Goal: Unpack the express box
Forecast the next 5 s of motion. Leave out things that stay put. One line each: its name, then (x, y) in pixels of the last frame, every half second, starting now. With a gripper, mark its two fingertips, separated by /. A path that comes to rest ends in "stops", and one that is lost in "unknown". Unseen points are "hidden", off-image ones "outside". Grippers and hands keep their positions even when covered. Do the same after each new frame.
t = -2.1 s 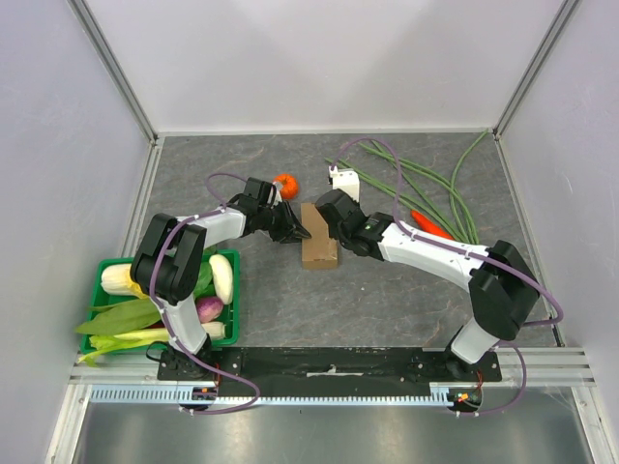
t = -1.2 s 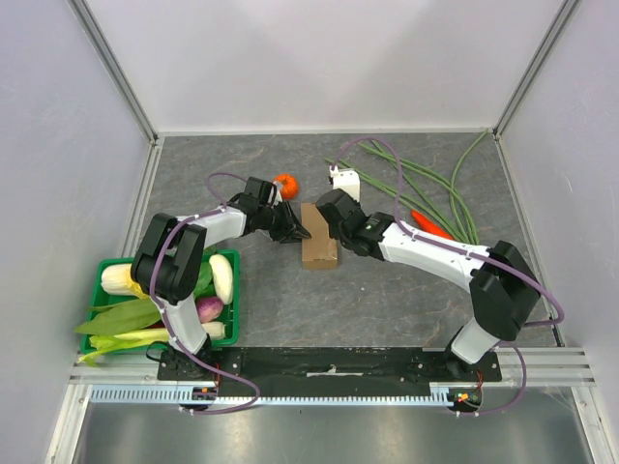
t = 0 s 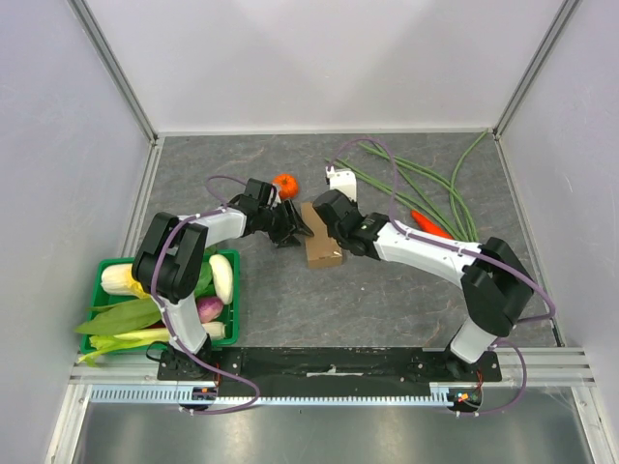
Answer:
robot's right gripper: (337, 221)/(338, 220) (335, 219)/(336, 219) (334, 220)/(335, 219) (339, 227)/(340, 227) (340, 233)/(342, 233) (332, 228)/(333, 228) (330, 226)/(331, 225) (332, 230)/(333, 230) (334, 235)/(335, 235) (335, 238)/(336, 238) (339, 245)/(340, 245)

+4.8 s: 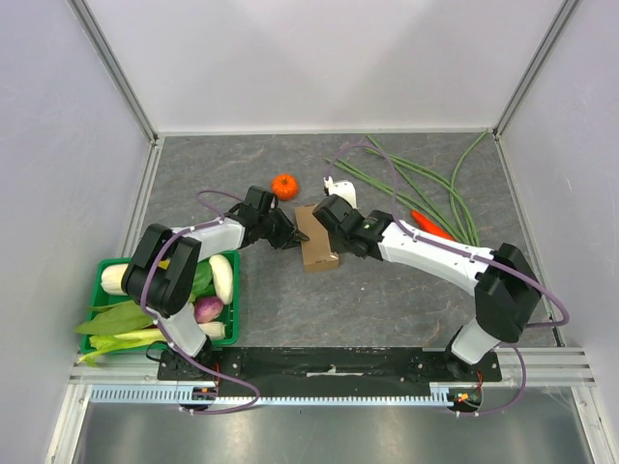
brown cardboard box: (316, 239) (315, 238) (315, 240) (310, 234) (312, 237) (314, 239) (318, 242) (328, 246) stops
yellow utility knife: hidden hidden (348, 255) (355, 249) hidden hidden hidden hidden hidden (356, 268) (344, 250)
robot's left gripper: (304, 240)/(305, 239) (303, 240)/(304, 239) (302, 243)/(303, 241) (292, 242)/(301, 234) (287, 233)/(293, 230) (304, 277)/(306, 276) (310, 274)/(312, 273) (293, 262)/(296, 261) (305, 232)/(307, 231) (314, 208)/(325, 203) (296, 209)/(312, 203)
robot's right gripper: (338, 242)/(339, 242) (339, 248)/(341, 248) (340, 251)/(341, 251) (347, 244)/(348, 244) (327, 198)/(328, 198) (308, 191)/(309, 191) (323, 198)/(324, 198) (355, 217)/(356, 217) (367, 252)/(368, 251) (350, 265)/(351, 265) (344, 247)/(345, 247)

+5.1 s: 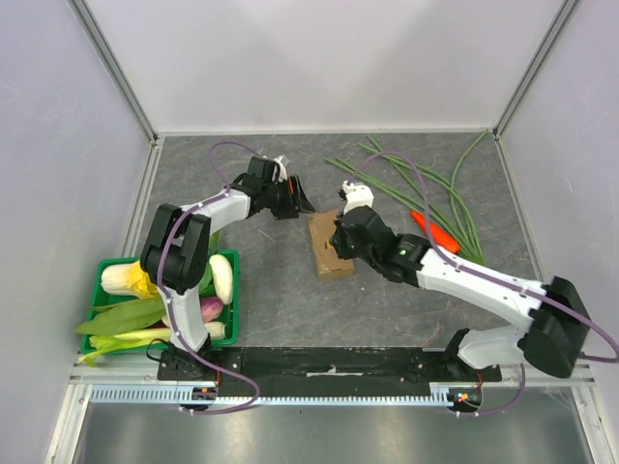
brown cardboard box: (331, 246) (326, 243) (322, 239) stops
yellow utility knife: (340, 245) (324, 230) (320, 227) (317, 225) (315, 226) (313, 226) (313, 226) (312, 226) hidden hidden hidden
robot's left gripper: (300, 215)/(314, 211) (305, 220)/(315, 218) (300, 219)/(309, 217) (301, 217)/(305, 215) (299, 223)/(302, 221) (293, 228)/(301, 222) stops
robot's right gripper: (334, 239)/(335, 239) (319, 227)/(320, 227) (315, 223)/(316, 223) (310, 219)/(311, 219) (309, 218)/(310, 217) (308, 220)/(309, 220) (306, 222)/(307, 221) (305, 223)/(306, 223) (302, 229)/(303, 229) (302, 236)/(303, 235) (302, 241)/(303, 241)

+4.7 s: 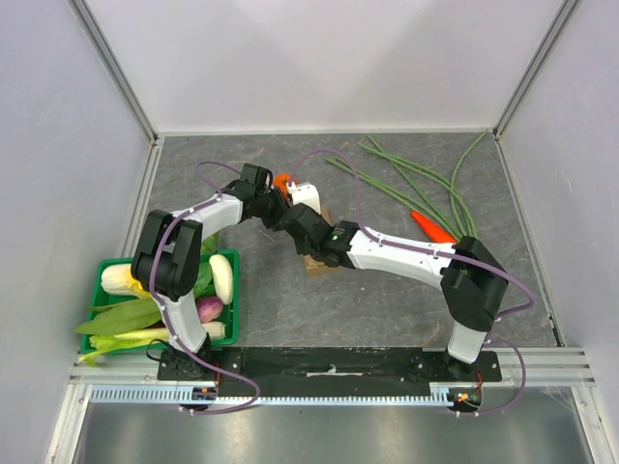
robot's left gripper: (294, 226)/(299, 223) (294, 226)/(299, 223) (294, 226)/(299, 223) (294, 226)/(299, 223) (287, 231)/(299, 223) (272, 228)/(284, 222) (279, 240)/(288, 236) (297, 224)/(306, 220) (279, 209)/(290, 203) (301, 260)/(312, 259) (311, 280)/(321, 281)
robot's right gripper: (302, 239)/(303, 239) (303, 243)/(304, 242) (308, 256)/(309, 256) (313, 259)/(314, 258) (322, 237)/(323, 237) (353, 214)/(354, 214) (344, 237)/(345, 236) (321, 262)/(322, 261) (339, 242)/(340, 242) (336, 188)/(337, 188) (311, 197)/(312, 197)

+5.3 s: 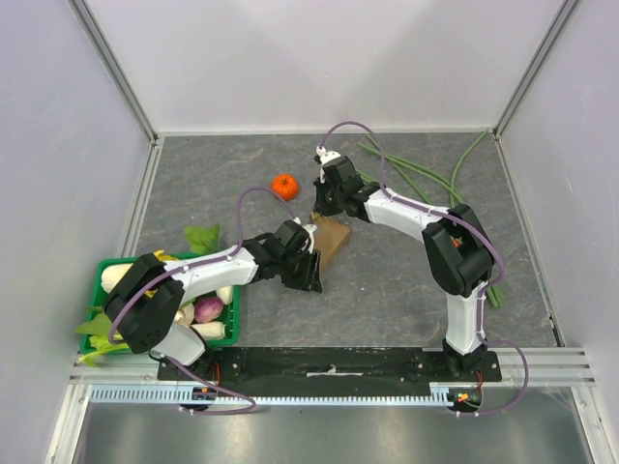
brown cardboard box: (322, 246) (336, 253) (339, 257) (330, 254) (326, 253) (316, 249) (300, 245) (299, 243) stops
yellow utility knife: (322, 208) (346, 223) (364, 237) (365, 242) (363, 241) (359, 238) (352, 233) (327, 229) (325, 215) (323, 214) (306, 247)
robot's left gripper: (310, 288)/(320, 290) (297, 271)/(308, 271) (305, 251)/(315, 249) (305, 246)/(317, 242) (312, 251)/(314, 250) (300, 246)/(301, 245) (291, 255)/(292, 254) (291, 260)/(292, 259) (288, 265)/(290, 263) (257, 220)/(272, 212) (264, 196)/(281, 189)
robot's right gripper: (318, 209)/(319, 208) (341, 222)/(342, 221) (357, 238)/(358, 238) (359, 239)/(360, 239) (356, 239)/(357, 239) (352, 236)/(353, 236) (349, 234)/(350, 234) (319, 229)/(320, 229) (312, 219)/(313, 219) (315, 211)/(316, 210) (287, 265)/(288, 264)

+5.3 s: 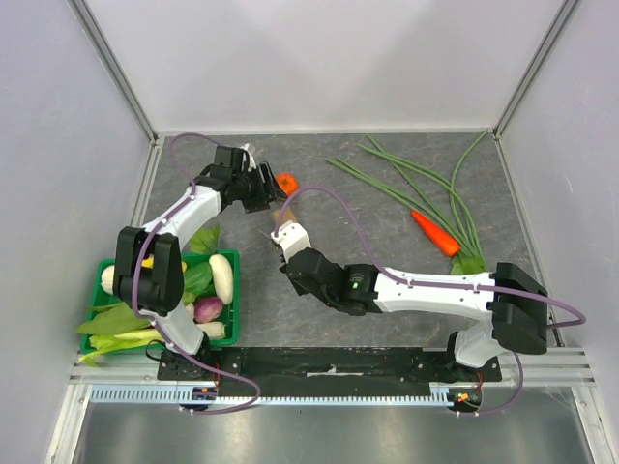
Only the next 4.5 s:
brown cardboard box: (295, 245) (301, 242) (311, 246) (318, 243) stops
yellow utility knife: (295, 270) hidden hidden hidden (375, 242) (384, 246) (391, 244) (384, 240) (379, 238) (374, 225)
robot's left gripper: (271, 206)/(287, 198) (274, 212)/(290, 204) (279, 230)/(291, 223) (279, 237)/(290, 231) (299, 211)/(319, 217) (320, 217)/(333, 238) (330, 226)/(339, 247) (333, 236)/(340, 253) stops
robot's right gripper: (290, 269)/(291, 268) (304, 261)/(305, 261) (327, 254)/(328, 254) (344, 247)/(345, 247) (366, 237)/(367, 237) (377, 241)/(378, 241) (386, 238)/(387, 238) (381, 235)/(382, 235) (375, 234)/(376, 234) (372, 218)/(374, 219)

